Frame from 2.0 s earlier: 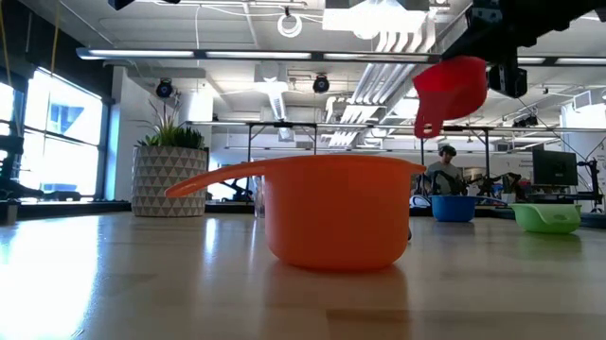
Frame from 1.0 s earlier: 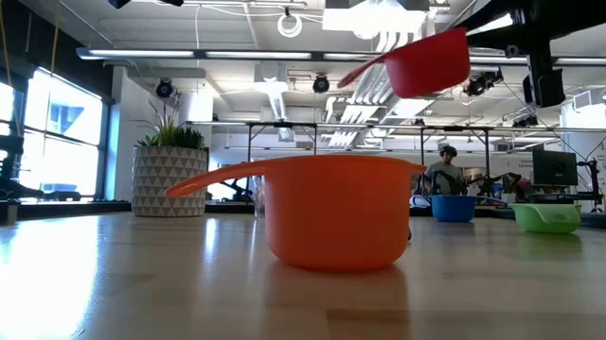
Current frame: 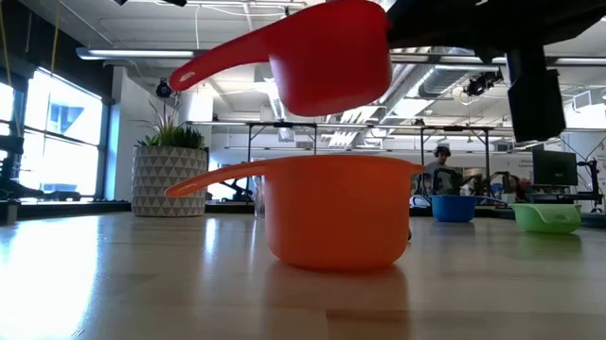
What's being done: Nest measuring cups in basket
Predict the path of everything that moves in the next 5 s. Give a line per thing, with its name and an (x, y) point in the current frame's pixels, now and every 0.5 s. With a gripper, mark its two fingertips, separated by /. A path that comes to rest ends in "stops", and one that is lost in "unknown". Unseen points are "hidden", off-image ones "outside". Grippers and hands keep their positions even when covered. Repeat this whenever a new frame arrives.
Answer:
red measuring cup: (312, 58) (305, 82) (302, 111) (305, 147) (309, 163) (309, 163) (309, 163) (309, 165) (311, 189) stops
robot's left gripper: (185, 2)/outside (185, 2)/outside (185, 2)/outside (185, 2)/outside (185, 2)/outside (187, 0)/outside outside outside outside outside outside
robot's right gripper: (373, 37)/(373, 37) (369, 49)/(369, 49) (354, 77)/(354, 77) (357, 99)/(357, 99) (353, 94)/(360, 113) (383, 67)/(389, 89) (332, 20)/(341, 45) (328, 76)/(340, 99) (346, 104)/(359, 126) outside outside

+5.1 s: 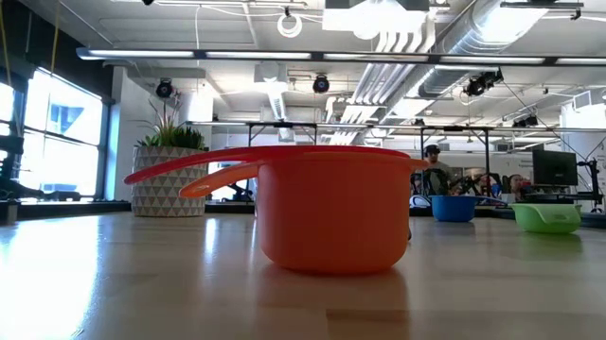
red measuring cup: (312, 193) (312, 193) (312, 193) (312, 193) (298, 194) (285, 195) (276, 195) stops
orange measuring cup: (324, 210) (324, 210) (324, 210) (324, 210) (302, 208) (279, 207) (264, 206) (259, 206) stops
robot's left gripper: outside (180, 40)/(169, 31) (190, 105)/(178, 100) (198, 106)/(186, 99) (198, 106)/(186, 99) (197, 103)/(184, 95) (175, 103)/(162, 92) (144, 92)/(128, 80) (133, 164)/(116, 157) (138, 215)/(121, 213) (151, 212)/(135, 210)
robot's right gripper: outside outside (286, 9)/(329, 48) (367, 164)/(402, 184) (383, 195)/(413, 207) (362, 201)/(386, 209) (342, 204)/(363, 210) (377, 164)/(399, 170) (362, 149)/(386, 159) (361, 174)/(386, 184) (329, 208)/(356, 220)

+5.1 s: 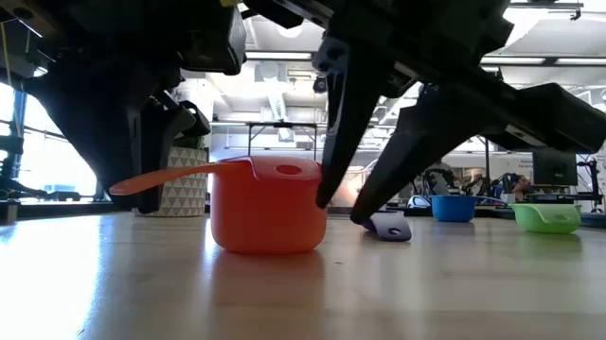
red measuring cup: (272, 195) (260, 195) (257, 195) stops
robot's left gripper: (153, 212)/(136, 210) (175, 202)/(157, 199) (184, 198)/(166, 194) (167, 203)/(148, 200) (149, 185)/(131, 182) (202, 98)/(191, 92) (222, 73)/(218, 69) (223, 77)/(222, 74) (220, 86)/(221, 84) stops
robot's right gripper: (322, 206)/(348, 218) (270, 188)/(296, 203) (244, 177)/(269, 193) (244, 188)/(269, 204) (256, 139)/(285, 159) (379, 90)/(404, 103) (411, 66)/(425, 70) (415, 68)/(422, 70) (420, 122)/(425, 124) (437, 162)/(443, 164) (451, 189)/(460, 188)

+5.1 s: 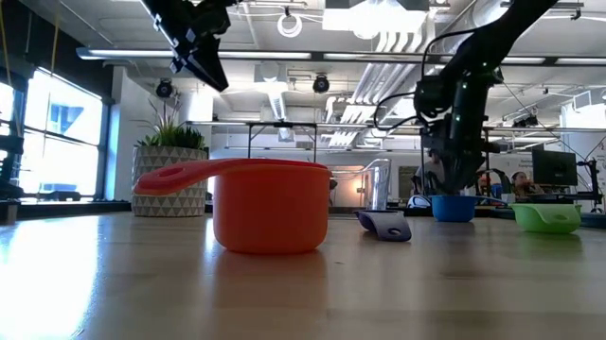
blue measuring cup: (456, 208) (456, 207) (454, 206) (451, 164) (447, 137) (431, 118) (382, 94) (358, 65) (357, 62) (363, 82) (368, 102)
robot's left gripper: (222, 89)/(225, 87) (223, 89)/(226, 86) (221, 90)/(225, 87) (223, 88)/(224, 85) (212, 88)/(211, 86) (200, 77)/(196, 72) (167, 61)/(158, 53) (175, 49)/(166, 38) (191, 95)/(182, 86) (196, 142)/(187, 135) (198, 174)/(189, 168)
robot's right gripper: (452, 191)/(460, 190) (459, 206)/(466, 205) (463, 201)/(463, 201) (463, 160)/(463, 160) (465, 135)/(465, 135) (457, 128)/(457, 128) (403, 109)/(403, 109) (376, 81)/(376, 81) (377, 82)/(377, 82) (385, 108)/(385, 108) (387, 116)/(387, 116)

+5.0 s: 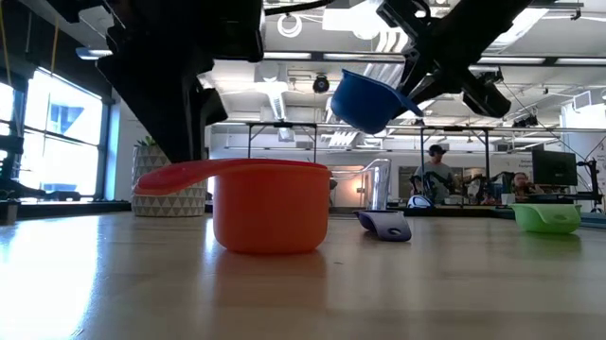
red measuring cup: (254, 195) (254, 195) (254, 195) (268, 196) (285, 196) stops
orange measuring cup: (261, 206) (261, 206) (261, 206) (272, 207) (284, 209) stops
blue measuring cup: (368, 102) (368, 101) (365, 98) (365, 97) (363, 93) (360, 73) (354, 35) (332, 6) (305, 48) (292, 104) (287, 130)
robot's left gripper: (198, 174)/(189, 168) (197, 171)/(187, 163) (190, 178)/(180, 170) (202, 184)/(191, 175) (236, 194)/(228, 184) (209, 166)/(198, 154) (226, 77)/(217, 66) (206, 30)/(198, 20) (176, 52)/(166, 46) stops
robot's right gripper: (387, 116)/(387, 116) (387, 116)/(387, 116) (383, 112)/(383, 112) (383, 112)/(383, 112) (381, 109)/(381, 109) (369, 92)/(369, 93) (382, 60)/(382, 60) (357, 27)/(357, 27) (333, 73)/(333, 73) (335, 134)/(335, 134) (329, 148)/(329, 148)

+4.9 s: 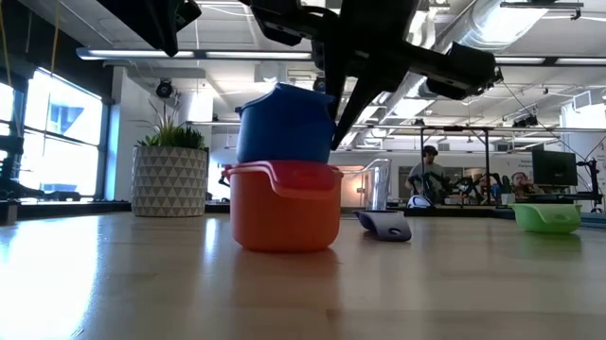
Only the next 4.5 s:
blue measuring cup: (286, 131) (288, 144) (287, 187) stops
robot's left gripper: (174, 53)/(163, 48) (174, 53)/(163, 48) (168, 58)/(156, 52) (135, 40)/(125, 32) (55, 6)/outside outside outside outside outside outside
robot's right gripper: (329, 147)/(329, 147) (326, 146)/(337, 150) (306, 138)/(320, 144) (239, 99)/(251, 108) (223, 55)/(233, 65) (262, 2)/(270, 10) outside outside outside outside

